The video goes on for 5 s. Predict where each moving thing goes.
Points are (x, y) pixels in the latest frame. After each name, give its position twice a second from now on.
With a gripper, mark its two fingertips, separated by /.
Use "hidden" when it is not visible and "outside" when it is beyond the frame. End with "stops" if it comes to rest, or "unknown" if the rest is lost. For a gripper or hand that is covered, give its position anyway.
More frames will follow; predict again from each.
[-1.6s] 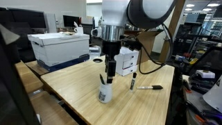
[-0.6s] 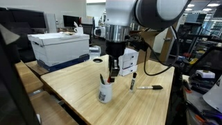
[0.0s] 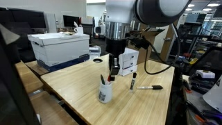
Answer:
white marker with red cap: (106, 86) (108, 75) (113, 66) (122, 64) (133, 71) (140, 78) (142, 82) (143, 84) (144, 86) (145, 88) (146, 90)
gripper: (112, 78)/(112, 80) (114, 68)/(114, 70) (118, 57)/(118, 59) (128, 54)/(128, 55) (138, 63)/(139, 65) (144, 70)/(146, 72) (146, 73)/(147, 75) (147, 74)/(148, 76) (147, 77)/(149, 79) (148, 79)/(150, 81) (149, 81)/(150, 83)

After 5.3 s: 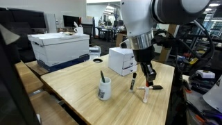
white marker with red cap: (146, 92) (143, 93) (141, 93) stops
gripper: (149, 82)/(150, 85) (147, 83)/(148, 86) (145, 84)/(146, 86) (144, 84)/(146, 86) (144, 84)/(146, 87) (144, 83)/(147, 88) (143, 80)/(149, 91) (140, 76)/(147, 88) (133, 75)/(140, 88) (124, 74)/(131, 88) (112, 73)/(115, 86)

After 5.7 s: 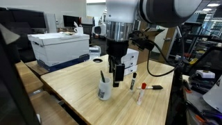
gripper: (112, 73)/(115, 86) (109, 69)/(111, 81) (105, 71)/(105, 83) (101, 72)/(100, 82) (99, 74)/(99, 81) (99, 75)/(99, 80) (100, 71)/(99, 80) (100, 68)/(98, 78) (101, 67)/(99, 76) (102, 66)/(100, 76) (103, 67)/(101, 77)

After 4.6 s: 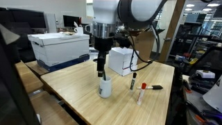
green pen: (105, 81) (105, 81) (105, 81) (105, 81) (106, 77) (106, 72) (106, 67) (109, 57) (114, 55) (121, 61) (120, 76)
gripper: (102, 66)/(100, 76) (103, 67)/(102, 77) (103, 69)/(102, 77) (104, 73)/(104, 77) (104, 74)/(104, 75) (103, 70)/(103, 72) (104, 60)/(104, 61) (109, 49)/(108, 49) (113, 47)/(113, 47) (121, 55)/(120, 56) (123, 58)/(122, 61)

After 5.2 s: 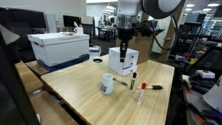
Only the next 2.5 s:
gripper: (122, 58)/(122, 62) (120, 56)/(119, 63) (113, 55)/(112, 61) (116, 56)/(117, 63) (118, 51)/(118, 59) (120, 50)/(117, 57)

